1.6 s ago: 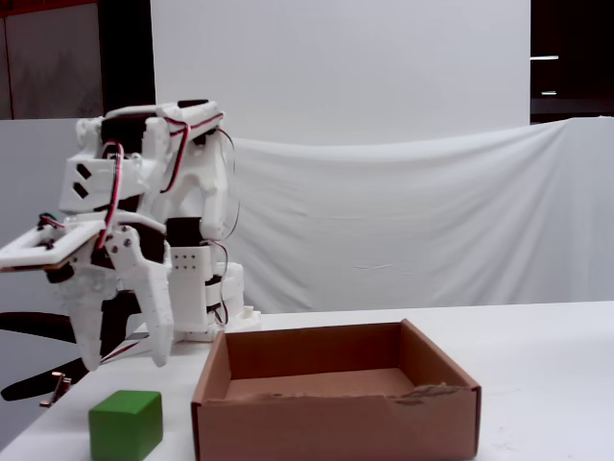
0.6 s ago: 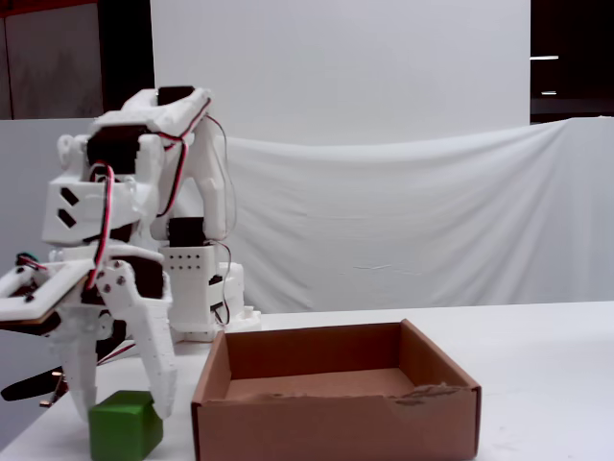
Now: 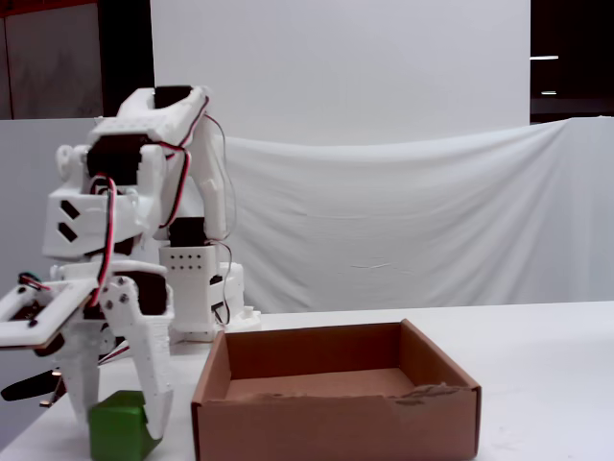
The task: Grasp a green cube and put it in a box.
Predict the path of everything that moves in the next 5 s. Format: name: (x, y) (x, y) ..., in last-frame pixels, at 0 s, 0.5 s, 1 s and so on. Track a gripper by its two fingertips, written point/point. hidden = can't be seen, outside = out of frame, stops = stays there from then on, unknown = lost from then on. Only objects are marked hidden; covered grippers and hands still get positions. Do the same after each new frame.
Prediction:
green cube: (126, 425) (157, 384) (189, 342) (220, 314) (252, 336) (283, 358) (296, 371) (296, 375) stops
white robot gripper: (85, 428)/(155, 437) (122, 394)/(189, 395) (159, 360)/(223, 353) (196, 337)/(256, 323) (228, 358)/(284, 343) (261, 379)/(311, 364) (276, 393)/(323, 375) (248, 384)/(296, 369) (199, 366)/(250, 356) (150, 347)/(203, 344) (147, 350)/(200, 347)

